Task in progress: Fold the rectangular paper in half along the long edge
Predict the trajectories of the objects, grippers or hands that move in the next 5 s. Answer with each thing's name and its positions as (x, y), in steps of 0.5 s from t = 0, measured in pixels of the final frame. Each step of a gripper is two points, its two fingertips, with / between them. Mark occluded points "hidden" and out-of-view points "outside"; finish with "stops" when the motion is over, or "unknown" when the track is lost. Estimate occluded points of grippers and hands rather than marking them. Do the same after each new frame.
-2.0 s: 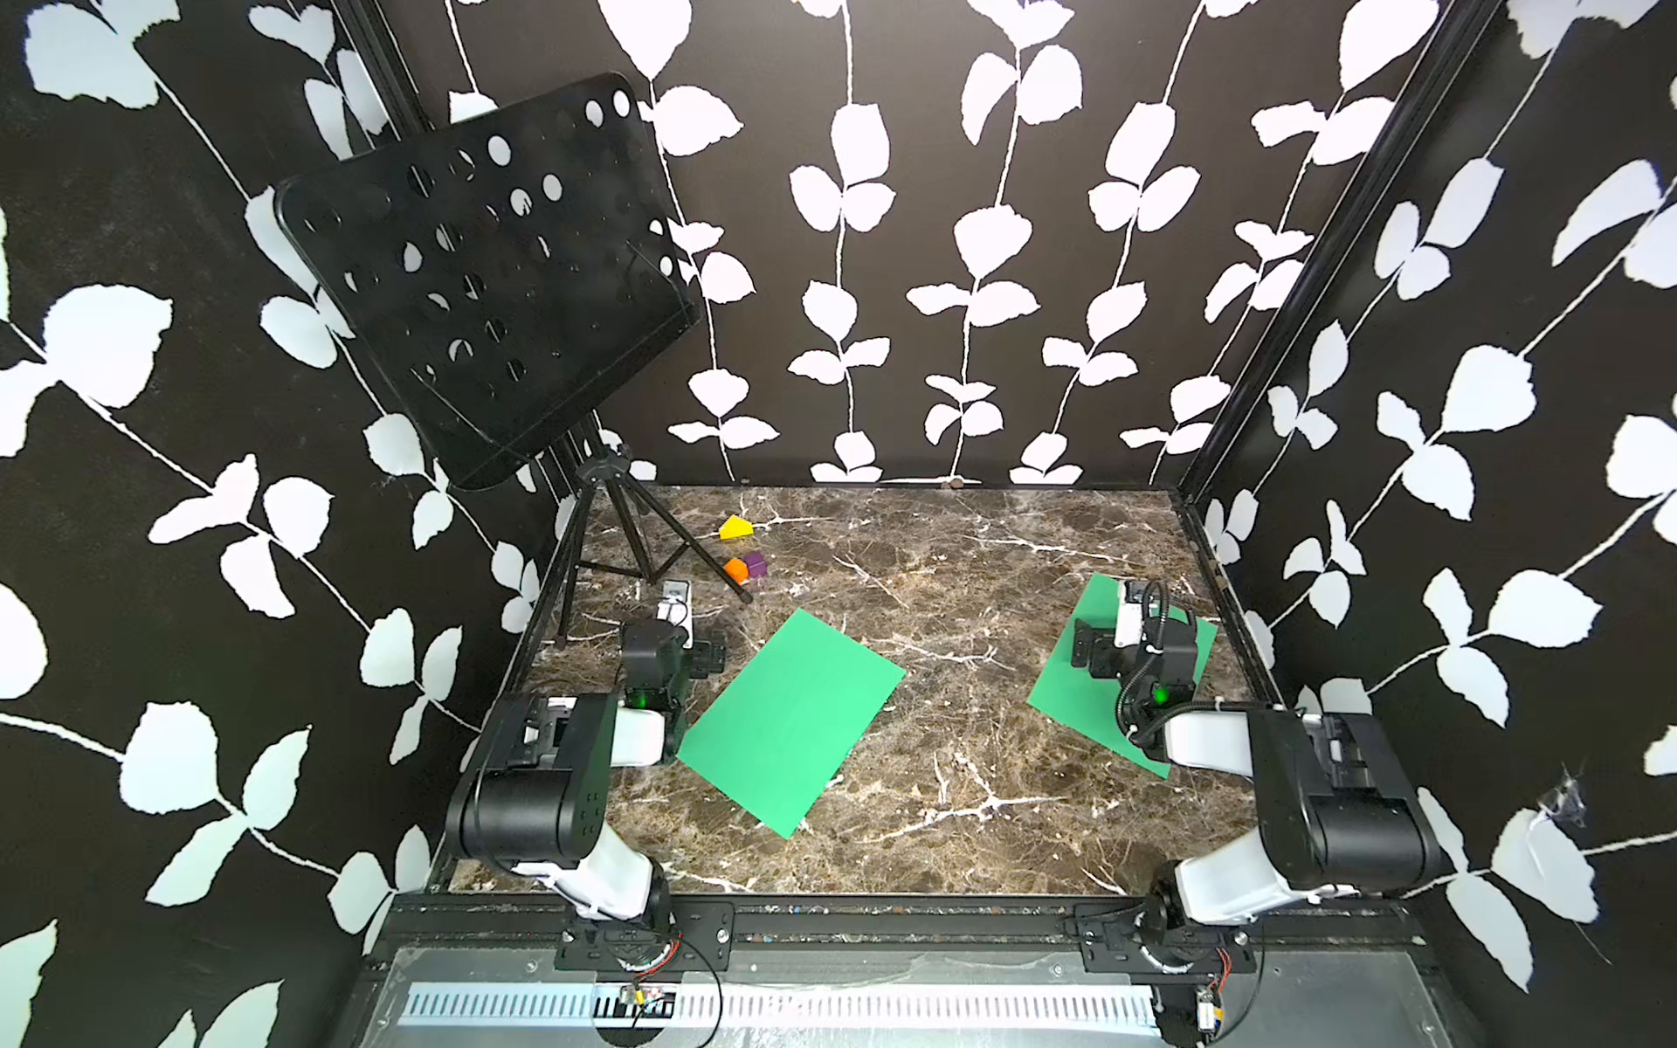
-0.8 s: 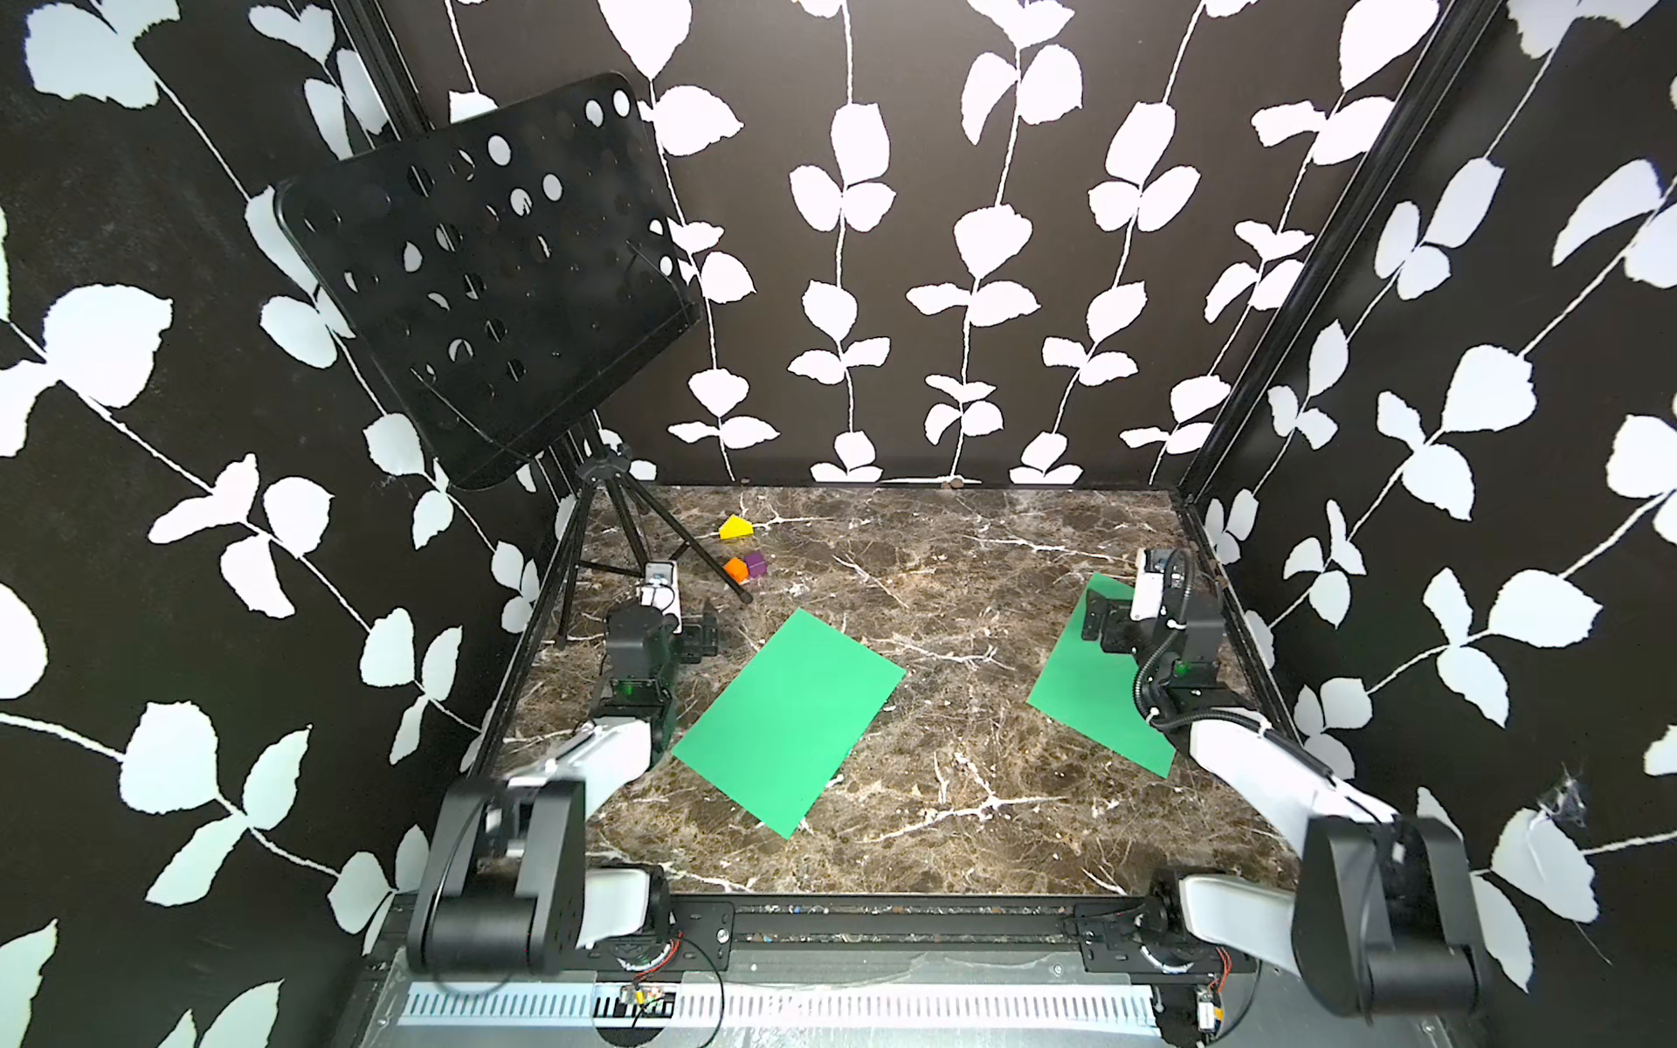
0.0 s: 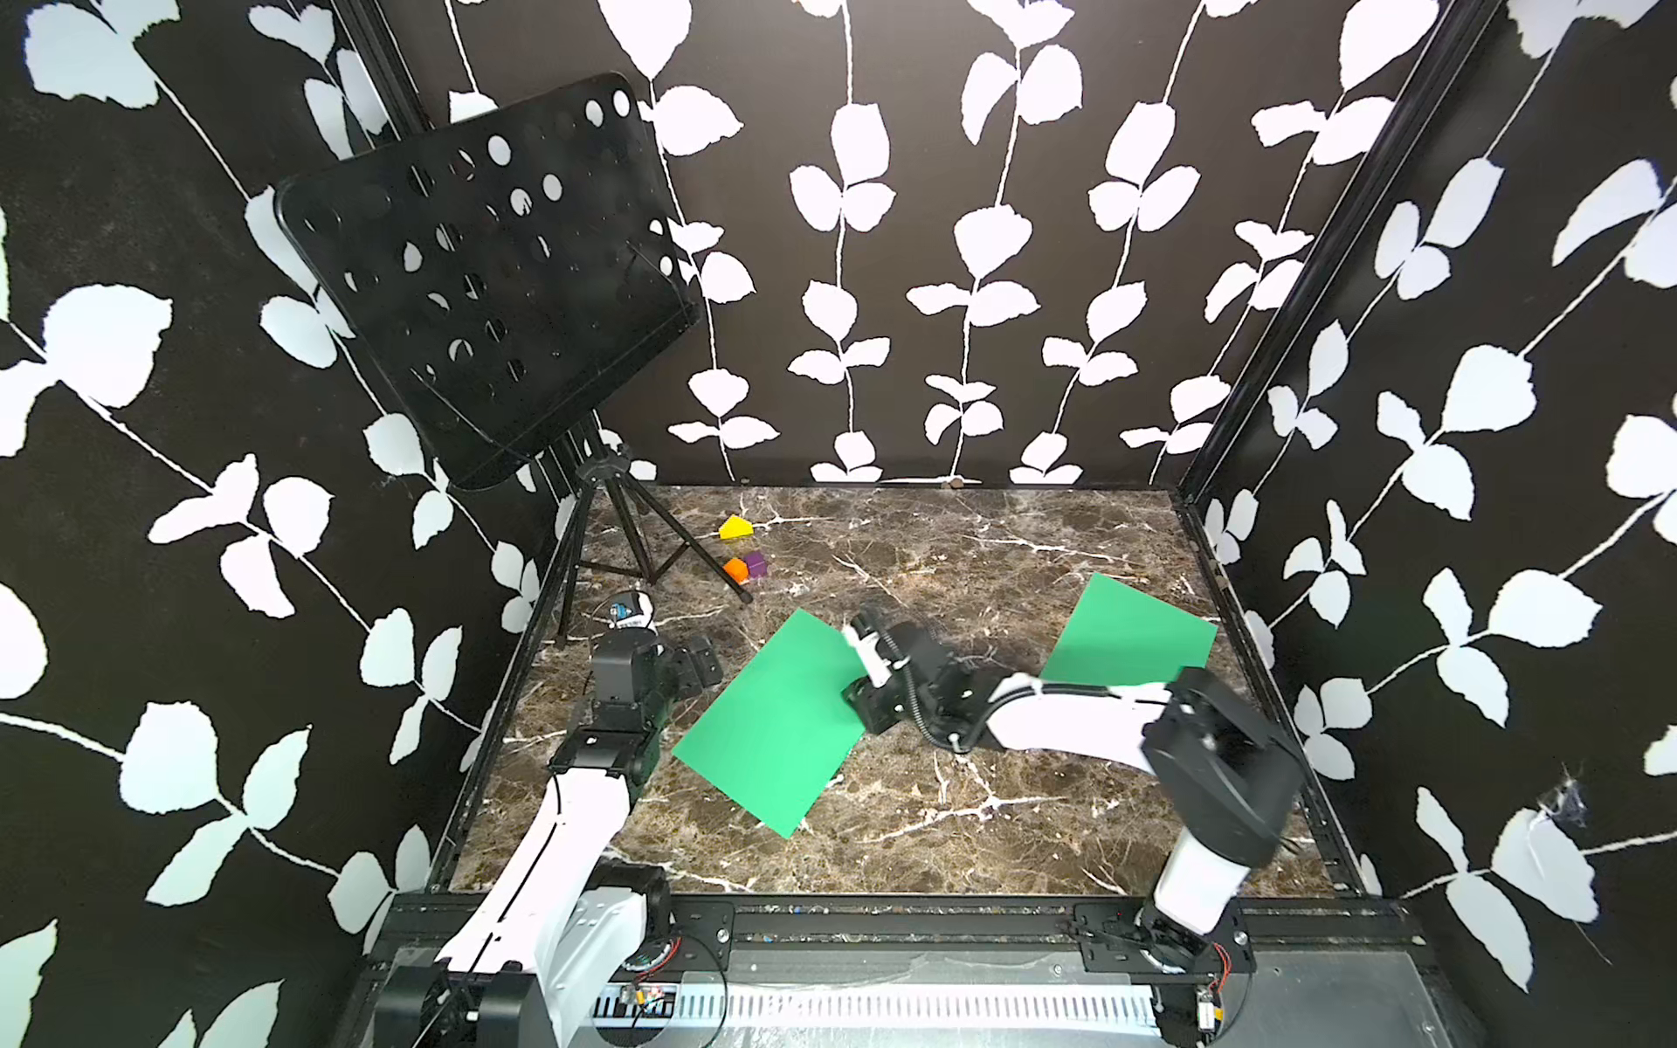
green paper sheet: (791, 718) (791, 718) (847, 694) (898, 674) (896, 676) (898, 691) (899, 697) stops
left gripper: (708, 650)/(718, 679) (708, 652)/(718, 684) (724, 659)/(731, 691) (782, 653)/(782, 684) (810, 655)/(807, 684) (832, 659)/(831, 689) (844, 668)/(844, 699) (848, 681)/(848, 710) stops
right gripper: (846, 692)/(870, 728) (818, 726)/(838, 757) (877, 682)/(895, 708) (905, 656)/(919, 683) (875, 686)/(891, 713) (881, 690)/(898, 718) (900, 664)/(915, 690) (927, 617)/(939, 639) (932, 621)/(948, 642) (931, 638)/(953, 659) (930, 654)/(958, 675)

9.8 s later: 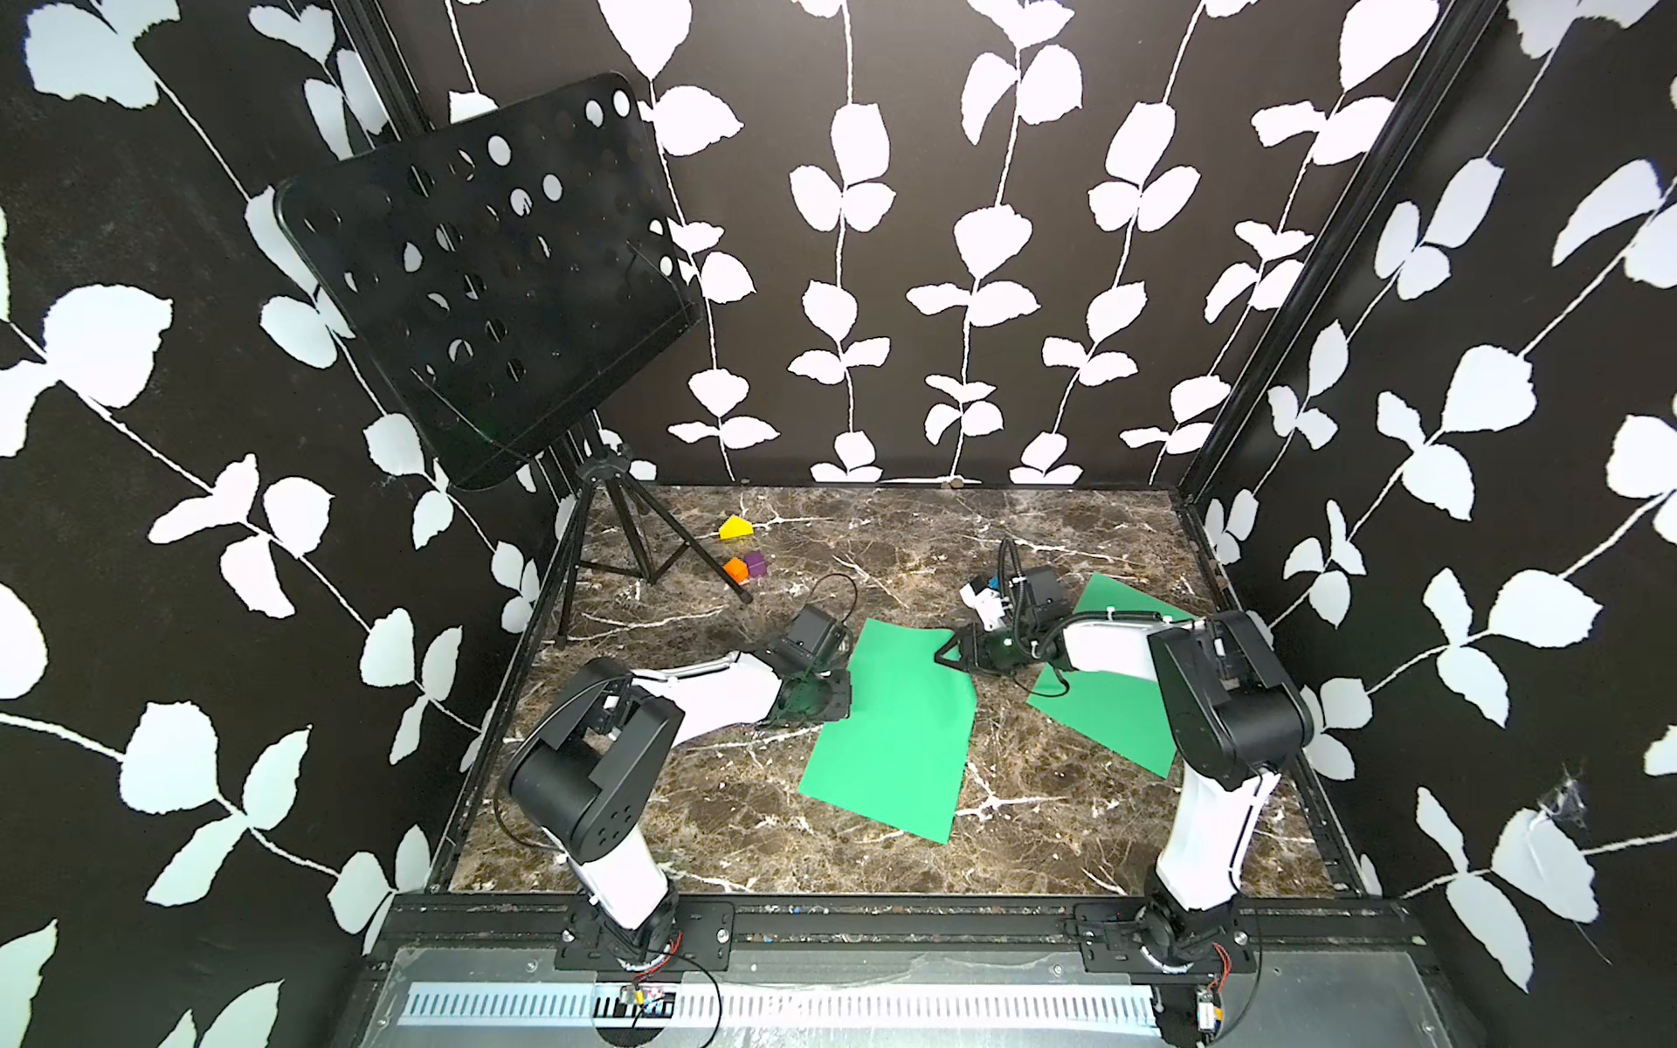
right gripper: (933, 655)/(956, 668) (933, 654)/(956, 668) (933, 652)/(956, 668) (941, 660)/(969, 676) (928, 692)/(962, 713) (943, 703)/(967, 720) (959, 715)/(972, 728) (954, 697)/(966, 707) (950, 692)/(964, 702) (953, 687)/(968, 698) (959, 682)/(972, 692)

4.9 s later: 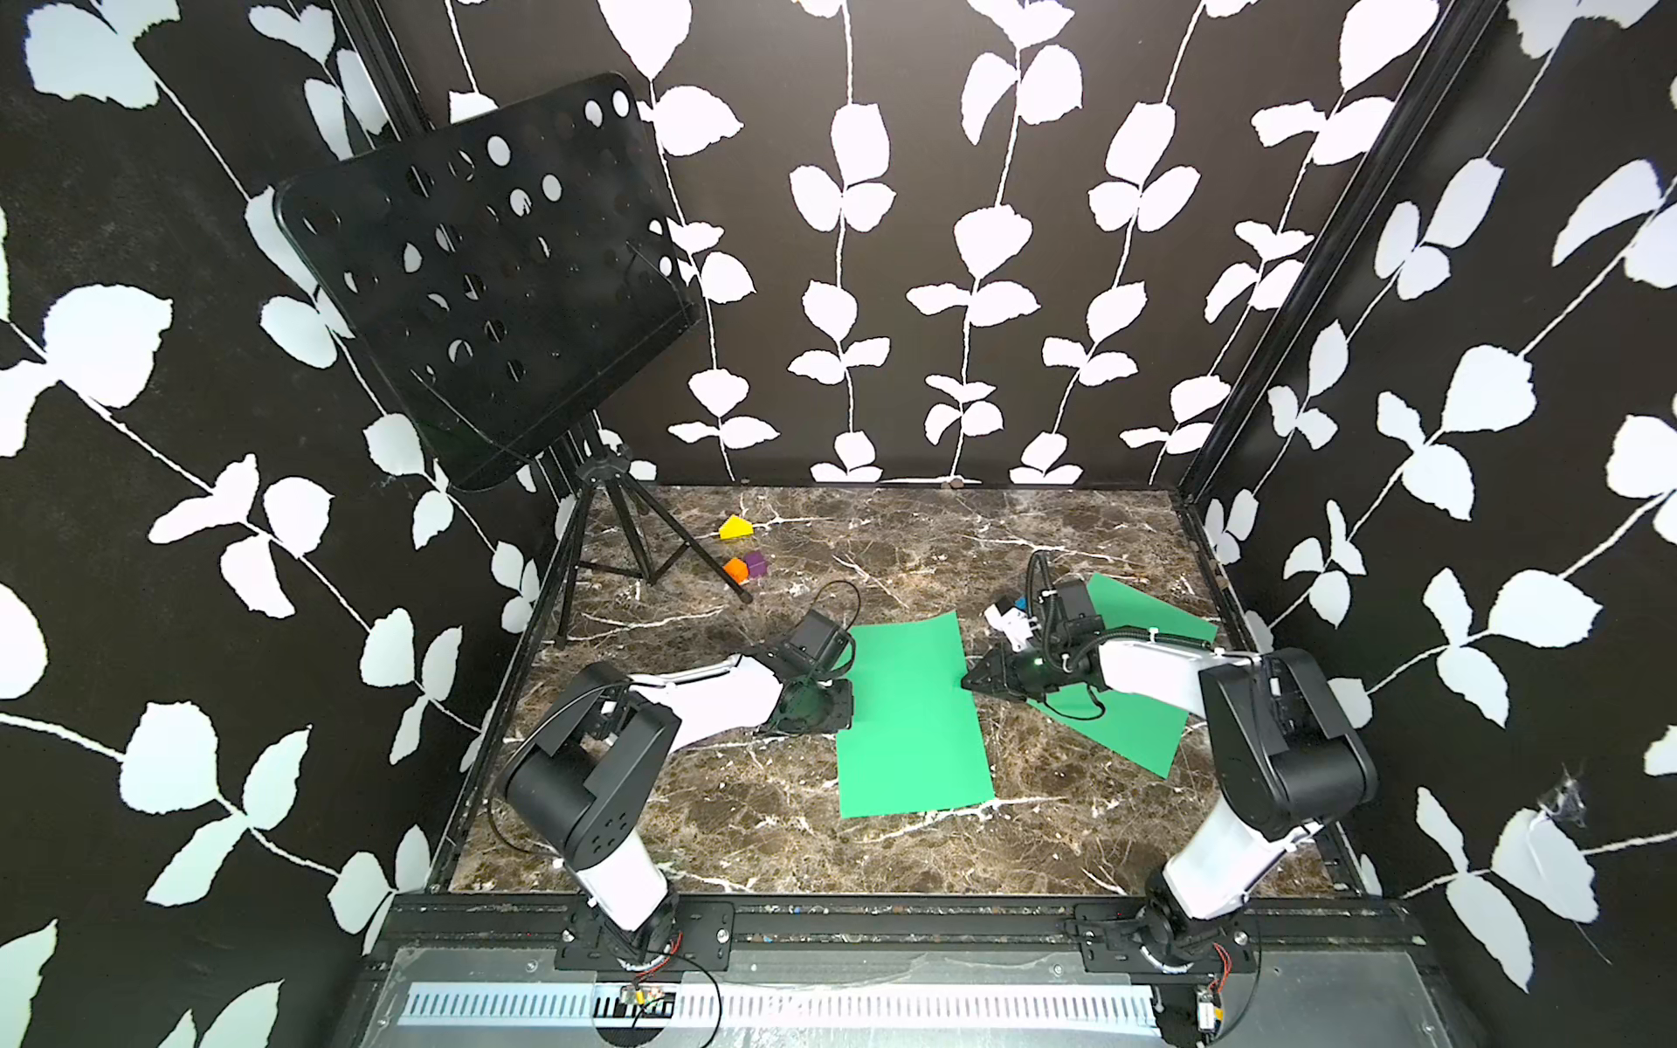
right gripper: (959, 681)/(972, 692) (961, 683)/(972, 693) (962, 684)/(972, 694) (962, 684)/(972, 692) (964, 681)/(977, 692) (966, 681)/(979, 692) (963, 677)/(977, 689) (949, 651)/(965, 665) (927, 619)/(947, 634) (910, 635)/(936, 648) (892, 666)/(923, 679)

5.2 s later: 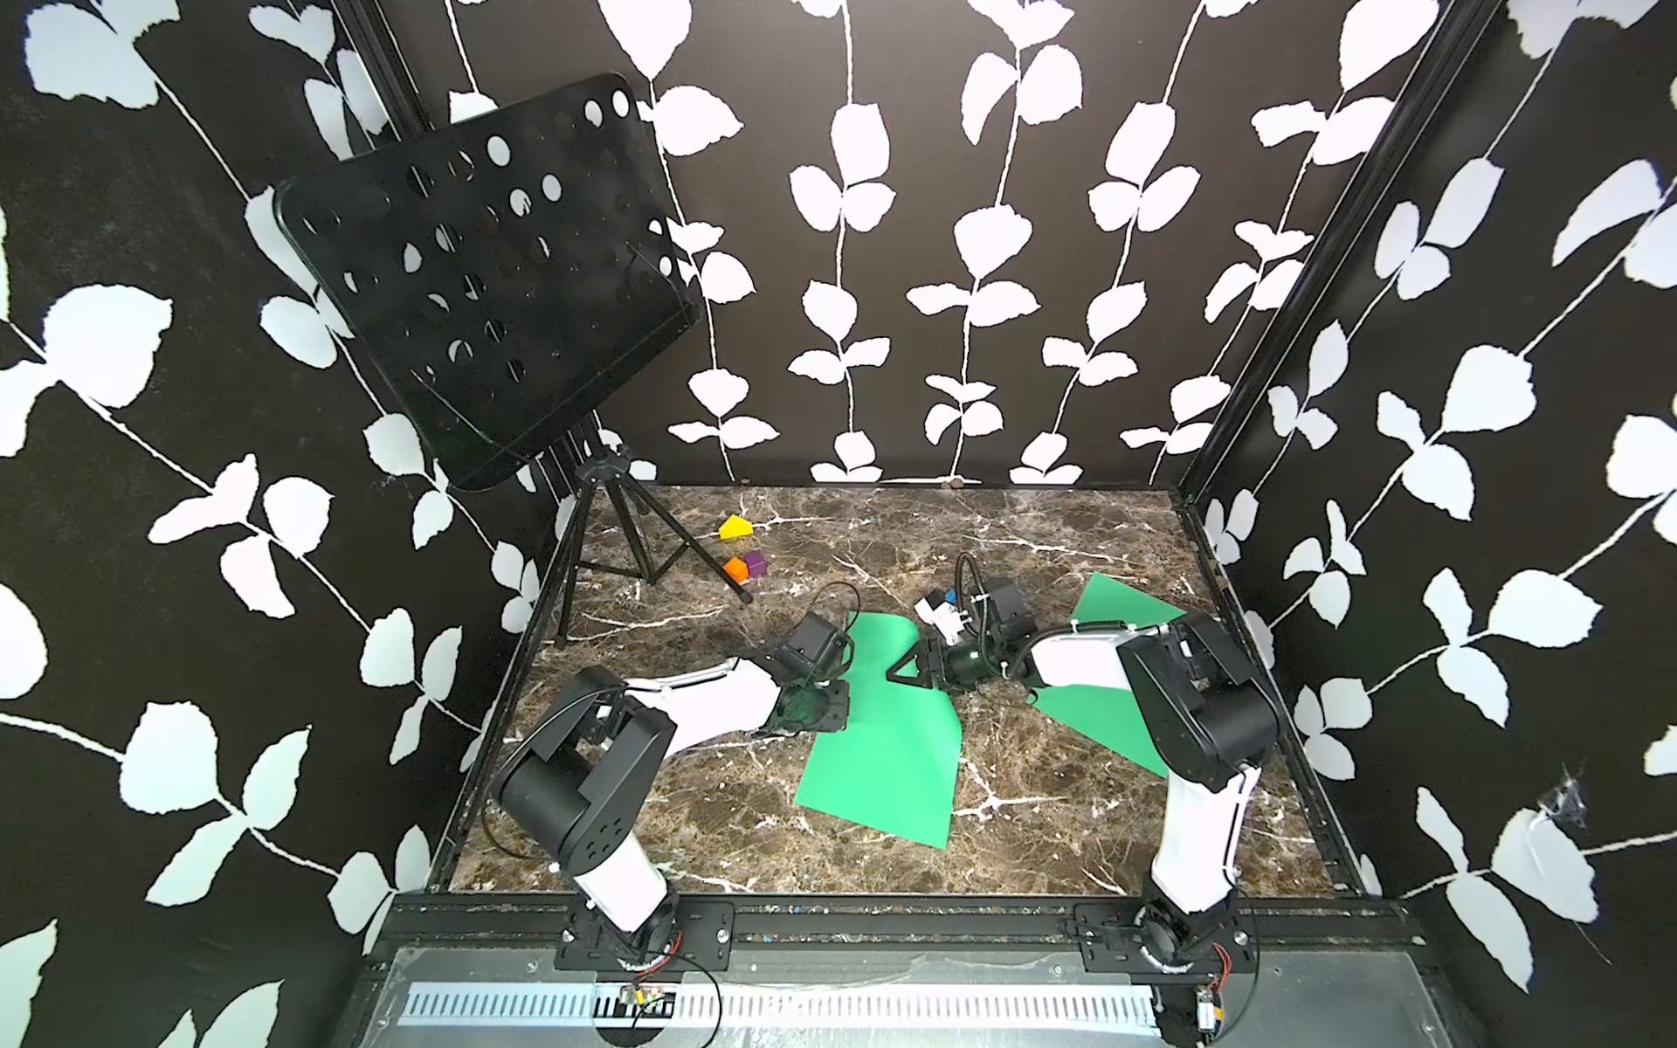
right gripper: (886, 673)/(917, 686) (896, 676)/(925, 686) (905, 677)/(937, 690) (914, 679)/(949, 694) (923, 685)/(957, 710) (934, 686)/(965, 713) (946, 709)/(965, 727) (951, 720)/(967, 736) (947, 713)/(963, 727) (944, 703)/(962, 718) (949, 694)/(964, 707)

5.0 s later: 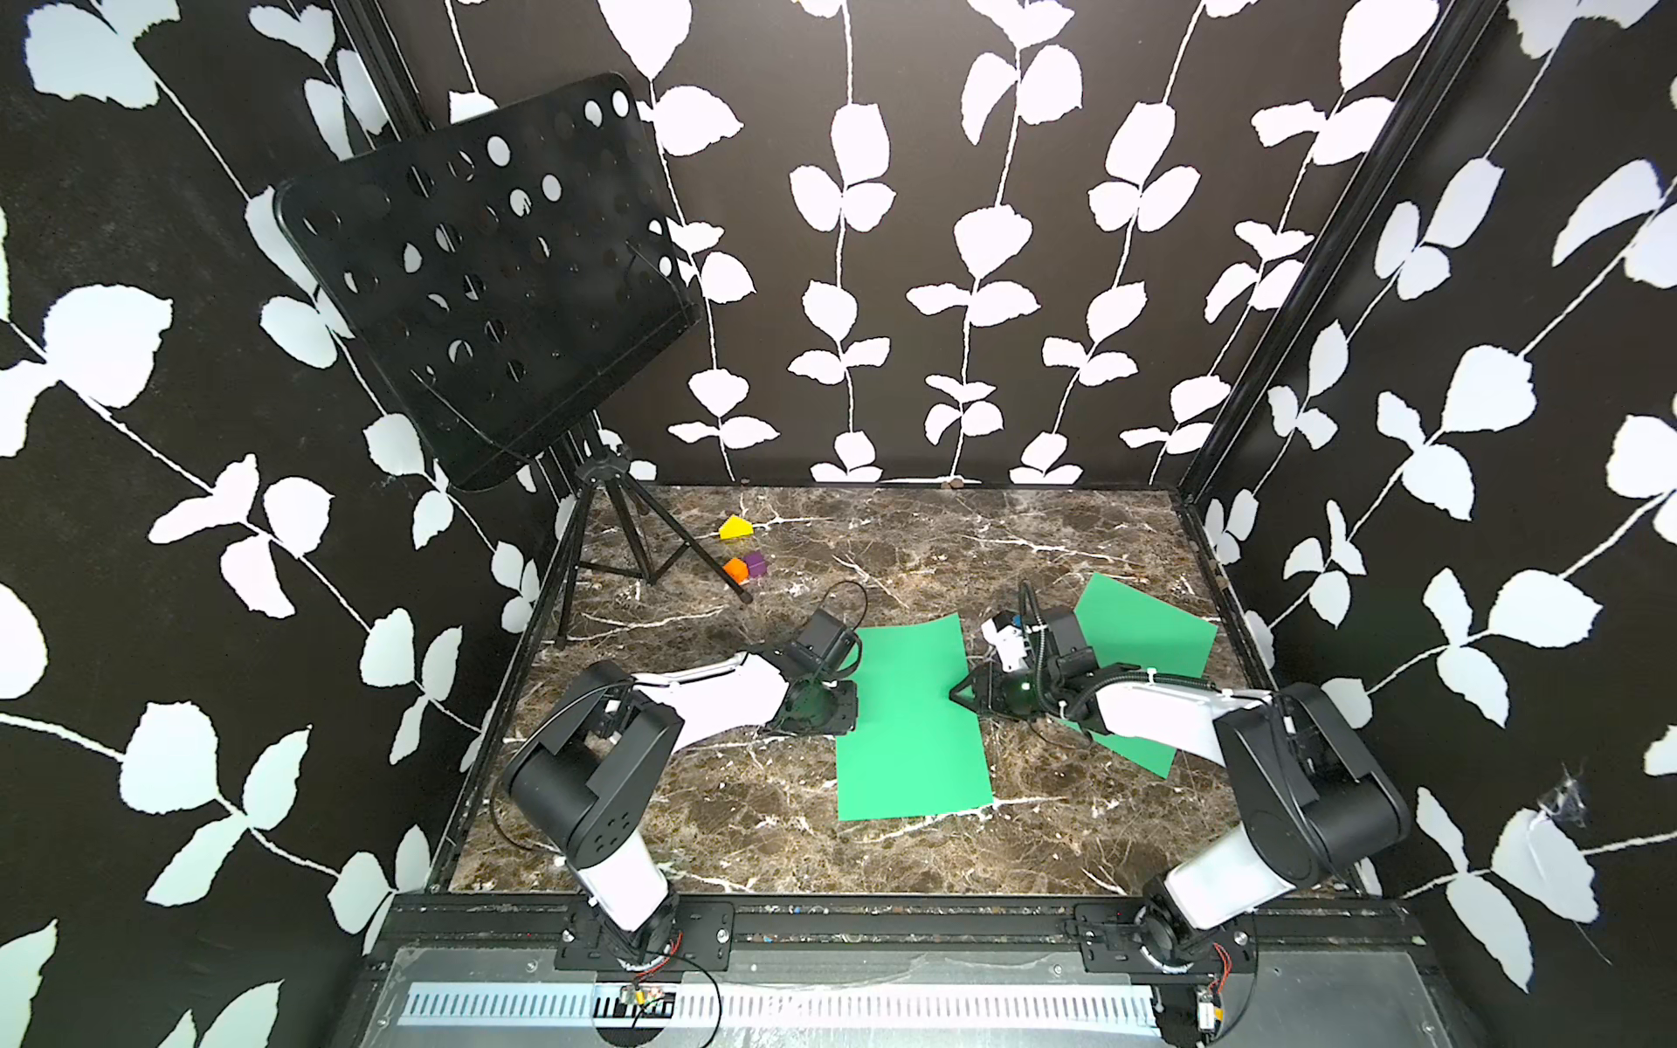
right gripper: (949, 694)/(964, 707) (954, 694)/(967, 705) (958, 694)/(969, 705) (955, 679)/(966, 689) (938, 677)/(949, 688) (902, 683)/(914, 699) (886, 686)/(900, 702) stops

